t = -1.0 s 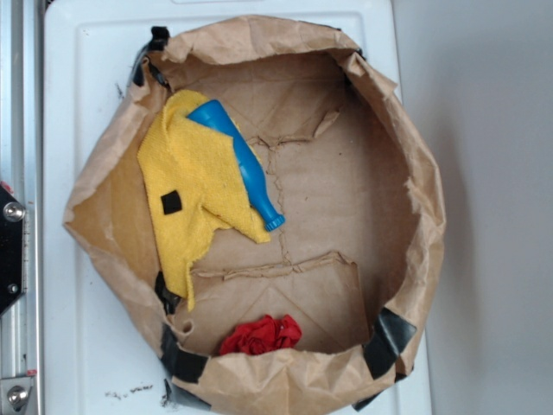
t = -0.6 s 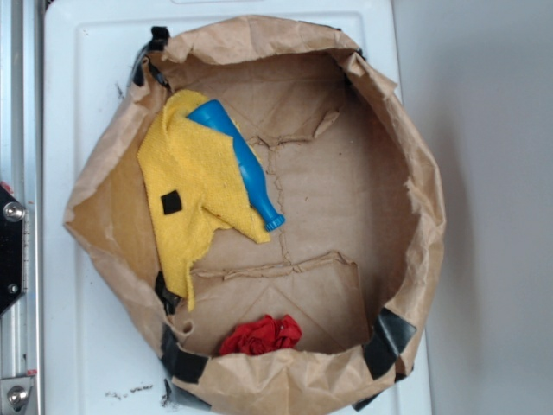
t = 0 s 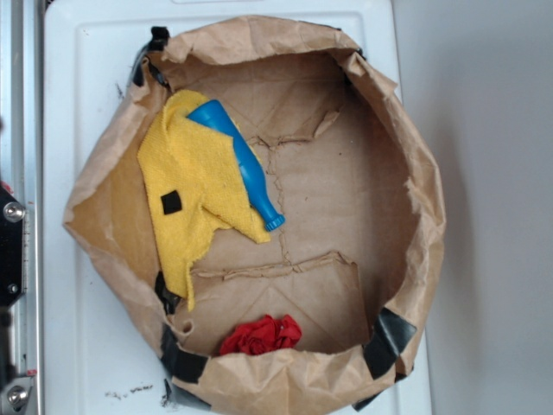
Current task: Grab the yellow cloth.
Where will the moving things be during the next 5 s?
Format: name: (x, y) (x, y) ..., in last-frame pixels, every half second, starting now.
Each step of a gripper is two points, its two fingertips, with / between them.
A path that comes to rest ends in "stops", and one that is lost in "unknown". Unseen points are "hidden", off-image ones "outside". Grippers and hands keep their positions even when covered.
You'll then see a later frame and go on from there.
blue plastic bottle: (233, 158) (233, 158) (233, 158) (233, 158) (233, 158) (233, 158) (233, 158) (233, 158) (233, 157) (222, 160) (210, 163)
robot gripper: outside (92, 271)/(32, 227) (218, 172)/(133, 168) (288, 209)/(195, 197) (305, 195)/(209, 181) (308, 169)/(210, 153) (311, 143)/(212, 125) (286, 139)/(190, 122) (268, 156)/(181, 143) (267, 163)/(191, 150) (265, 170)/(201, 158)

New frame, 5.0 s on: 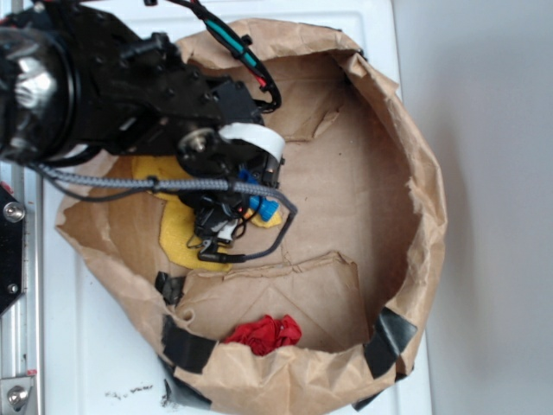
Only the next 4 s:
blue plastic bottle: (210, 163) (191, 176) (243, 178) (282, 167) (283, 166) (288, 166) (294, 164) (284, 166) (282, 167)
robot gripper: (265, 170)/(201, 158) (266, 165)/(191, 152) (278, 156)/(186, 138) (268, 164)/(176, 146) (260, 190)/(175, 168) (275, 194)/(195, 175) (285, 188)/(204, 168) (279, 183)/(201, 160) (278, 182)/(201, 159)

